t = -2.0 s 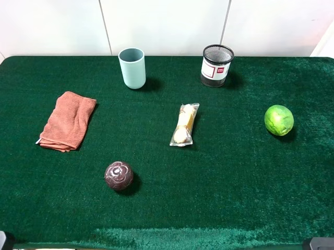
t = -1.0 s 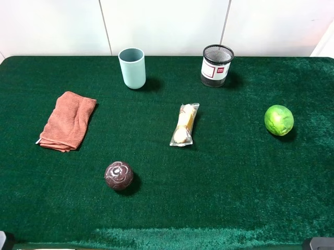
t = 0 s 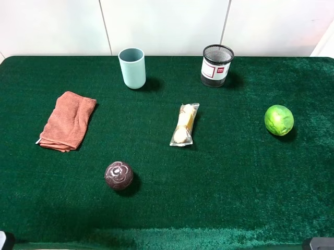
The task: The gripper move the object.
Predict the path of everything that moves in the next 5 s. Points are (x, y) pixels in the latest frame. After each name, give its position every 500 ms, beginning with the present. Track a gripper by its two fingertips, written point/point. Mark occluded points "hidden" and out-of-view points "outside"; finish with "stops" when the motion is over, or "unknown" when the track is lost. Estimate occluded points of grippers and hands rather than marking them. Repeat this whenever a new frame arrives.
black robot gripper: outside outside (20, 21)/(49, 28) (63, 24)/(96, 31) (102, 35)/(130, 45) (126, 46)/(150, 58) (132, 58)/(155, 70) (132, 66)/(153, 79) (132, 69)/(153, 82) (137, 73)/(150, 81) (141, 76)/(146, 79)

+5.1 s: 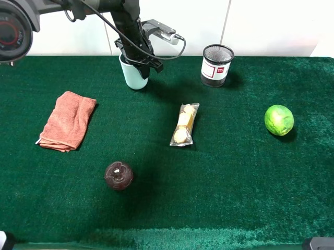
light blue cup: (134, 69) (134, 63) (134, 53) (143, 50) (164, 53) (187, 65) (210, 72) (229, 83) (228, 92) (228, 102) (227, 111)
black robot gripper: (142, 77)/(145, 79) (143, 70)/(145, 72) (143, 61)/(146, 63) (153, 59)/(156, 61) (174, 63)/(177, 65) (197, 77)/(200, 79) (219, 87)/(222, 90) (237, 97)/(240, 99) (236, 106)/(239, 108) (236, 115)/(239, 117) (235, 123)/(238, 126)

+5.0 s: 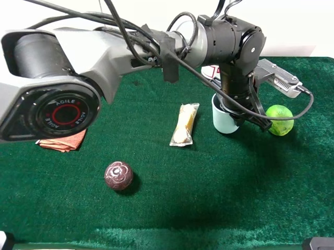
light blue cup: (227, 111) (226, 111) (225, 111) (233, 112) stops
black robot gripper: (235, 123)/(238, 126) (229, 119)/(244, 130) (221, 112)/(254, 134) (227, 103)/(263, 127) (230, 85)/(268, 111) (226, 58)/(270, 85) (211, 33)/(259, 60) (116, 23)/(170, 54) (22, 36)/(68, 77) (0, 65)/(4, 107) outside

